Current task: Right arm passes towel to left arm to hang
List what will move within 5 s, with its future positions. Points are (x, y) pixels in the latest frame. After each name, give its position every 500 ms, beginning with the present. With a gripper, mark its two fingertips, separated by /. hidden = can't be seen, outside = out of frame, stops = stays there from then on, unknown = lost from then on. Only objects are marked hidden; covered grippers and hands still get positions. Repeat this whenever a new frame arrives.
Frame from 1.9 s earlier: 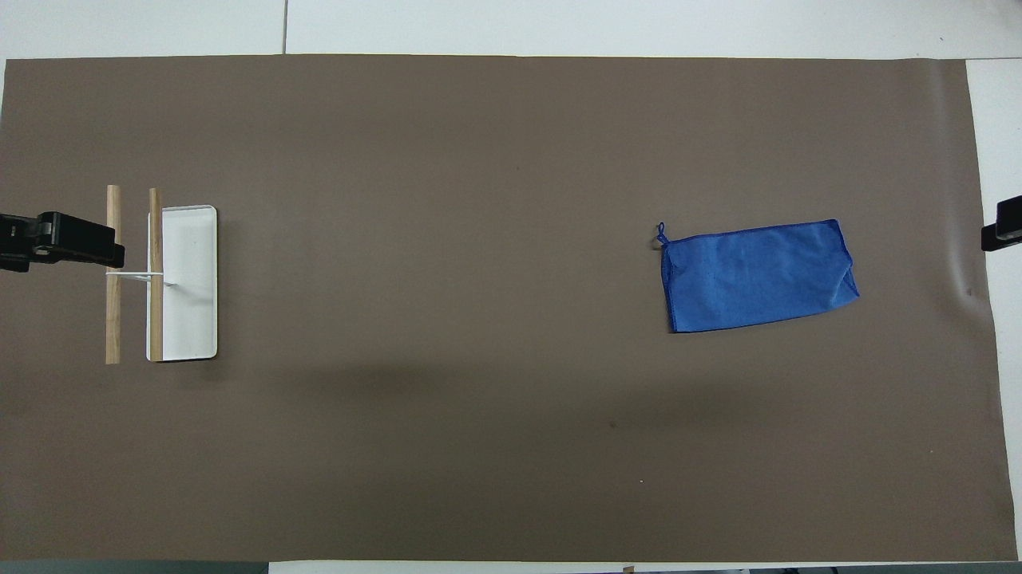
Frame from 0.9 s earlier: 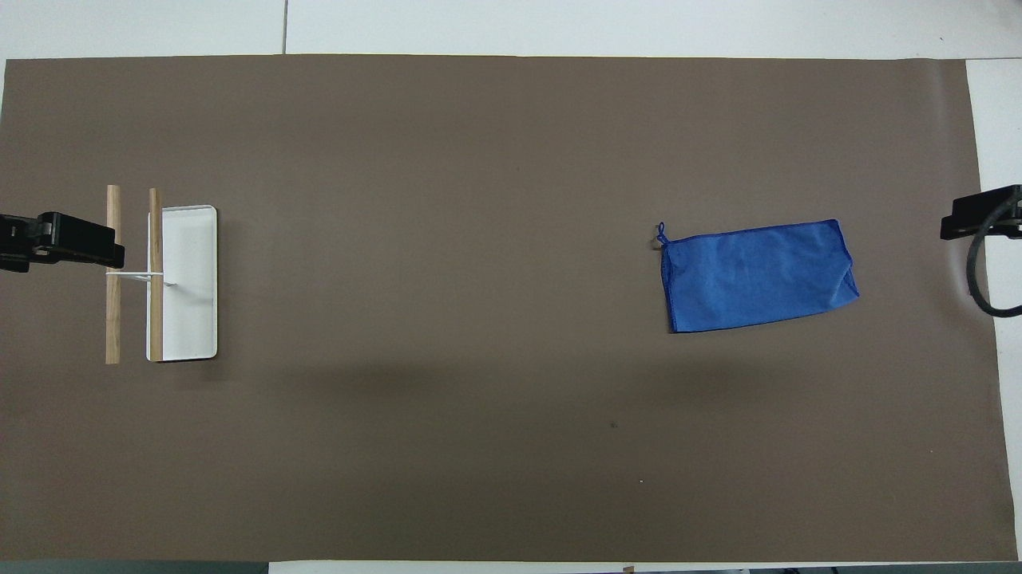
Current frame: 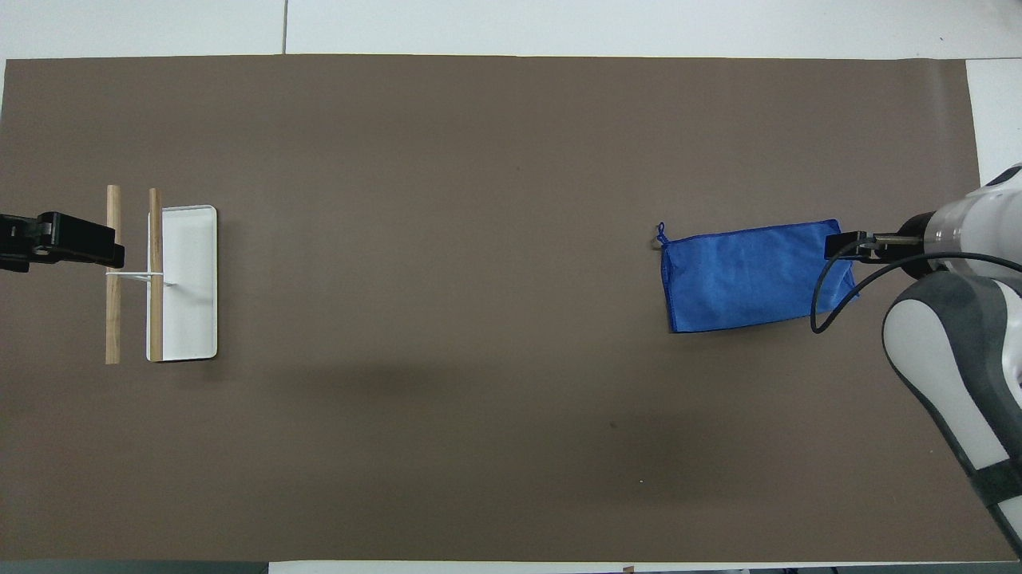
blue towel: (757, 276) (757, 276) (757, 276) (757, 276) (757, 275) (758, 274) (771, 257) (762, 223) (688, 176) (592, 126) (476, 121)
robot's left gripper: (115, 256)/(26, 262) (115, 256)/(26, 262) (115, 256)/(26, 262) (115, 256)/(26, 262) (115, 256)/(26, 262) (115, 256)/(26, 262) (115, 256)/(26, 262) (117, 257)/(27, 262) (117, 256)/(27, 262) (119, 257)/(30, 263) (141, 255)/(58, 270)
robot's right gripper: (894, 258)/(827, 252) (833, 247)/(772, 244) (818, 258)/(759, 258) (798, 263)/(743, 267) (793, 269)/(741, 275) (769, 269)/(752, 271) (785, 252)/(776, 253) (786, 215)/(777, 214) (716, 166)/(710, 160) (595, 107)/(592, 96) (487, 113)/(484, 100)

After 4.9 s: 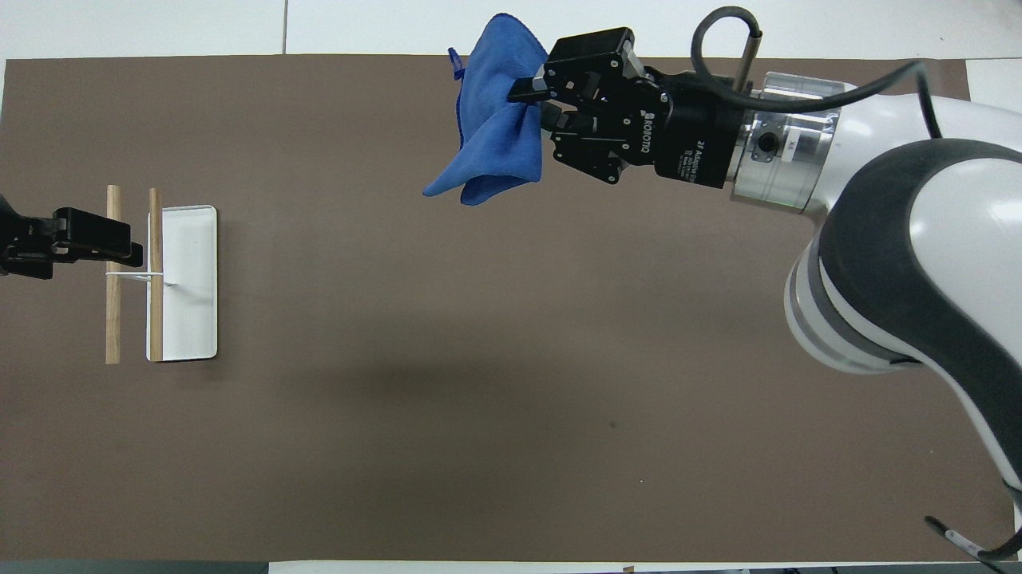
blue towel: (497, 113) (418, 138) (362, 151) (349, 156) (350, 156) (352, 154) (355, 151) (355, 151) (359, 174) (371, 218) (370, 221)
robot's left gripper: (133, 255)/(48, 267) (186, 245)/(117, 278) (236, 213)/(202, 275) (240, 179)/(238, 268) (290, 168)/(300, 263) (318, 152)/(337, 245) (321, 164)/(332, 211) (327, 185)/(328, 187) (326, 184)/(327, 186) (326, 184)/(327, 186) (325, 193)/(326, 195)
robot's right gripper: (512, 102)/(510, 90) (429, 117)/(427, 103) (370, 140)/(368, 125) (357, 147)/(355, 133) (358, 147)/(356, 133) (361, 144)/(359, 130) (362, 143)/(361, 129) (362, 143)/(361, 129) (370, 141)/(367, 121) (378, 185)/(368, 99) (424, 176)/(390, 108)

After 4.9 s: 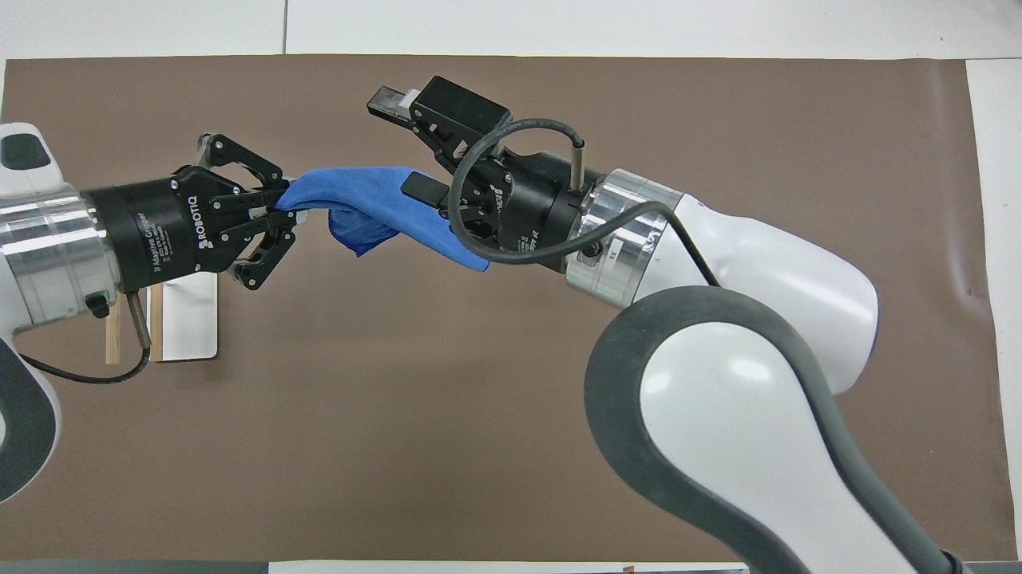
blue towel: (380, 210) (343, 250) (360, 245) (291, 276) (275, 231) (188, 248) (150, 242) (119, 243) (147, 245) (151, 243) (126, 246)
robot's left gripper: (325, 186)/(326, 188) (332, 215)/(331, 217) (311, 223)/(309, 224) (273, 215)/(272, 215) (218, 195)/(216, 195) (125, 193)/(124, 194) (56, 206)/(55, 208) (9, 214)/(9, 216) (62, 216)/(62, 218) (63, 220)/(63, 222) (30, 225)/(30, 227)
robot's right gripper: (402, 180)/(375, 103) (528, 148)/(485, 101) (703, 118)/(645, 99) (841, 154)/(766, 152) (979, 213)/(888, 204) outside/(939, 236) (1014, 248)/(917, 238) (985, 251)/(890, 248) (984, 252)/(889, 249) (994, 252)/(899, 248) (995, 252)/(899, 248)

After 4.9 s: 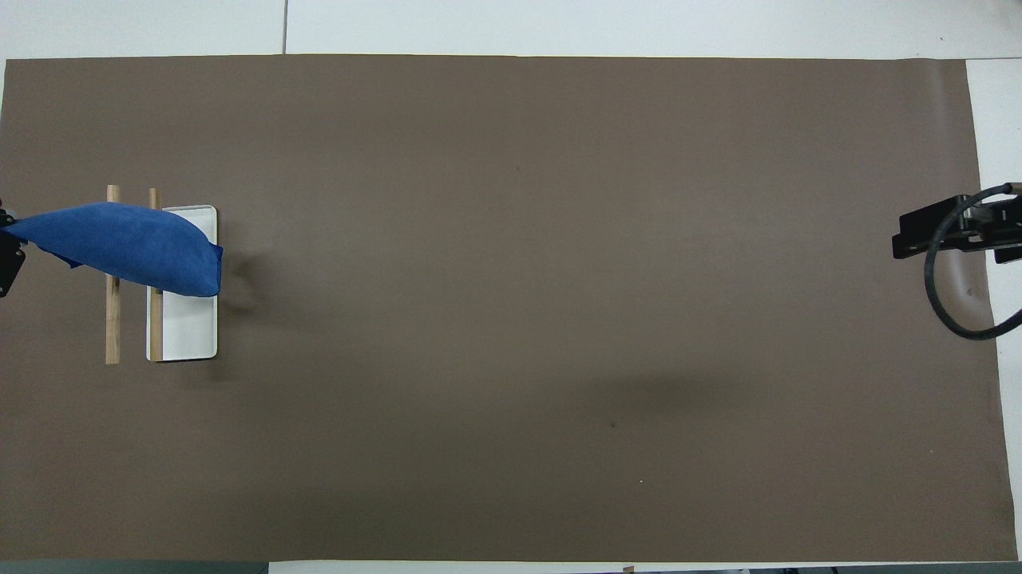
blue towel: (128, 246) (107, 246) (114, 254) (118, 261) (122, 265) (128, 266) (147, 266) (155, 266) stops
robot's left gripper: (36, 224)/(37, 226) outside outside outside (3, 275)/(4, 277) (25, 283)/(26, 284) (19, 270)/(35, 298) outside/(22, 303) (27, 164)/(17, 232) (125, 167)/(68, 208) (175, 205)/(98, 217)

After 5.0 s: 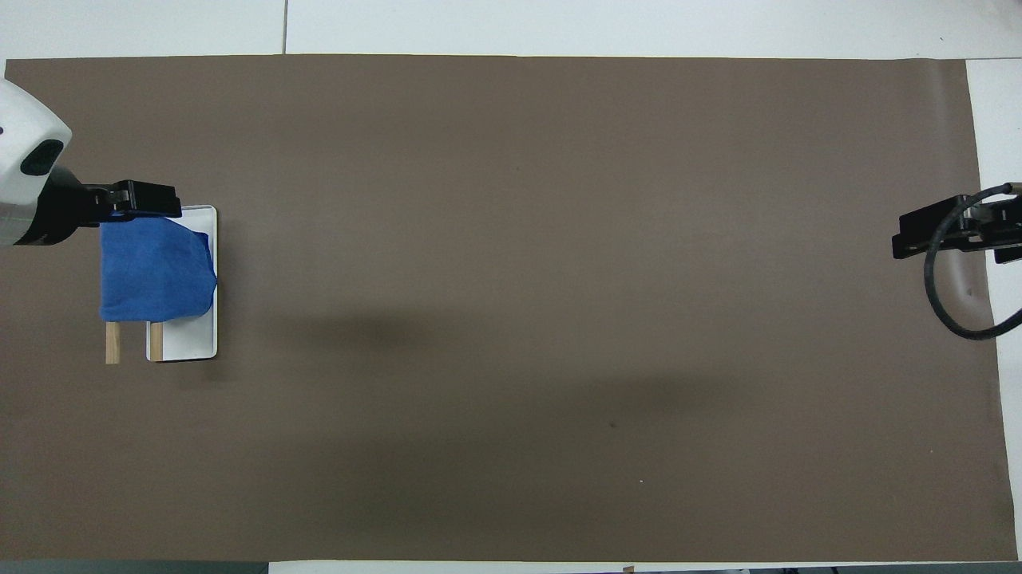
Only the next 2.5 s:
robot's left gripper: (175, 206)/(98, 217) (149, 225)/(62, 227) (127, 251)/(34, 247) (125, 254)/(33, 249) (114, 254)/(22, 250) (110, 257)/(19, 253)

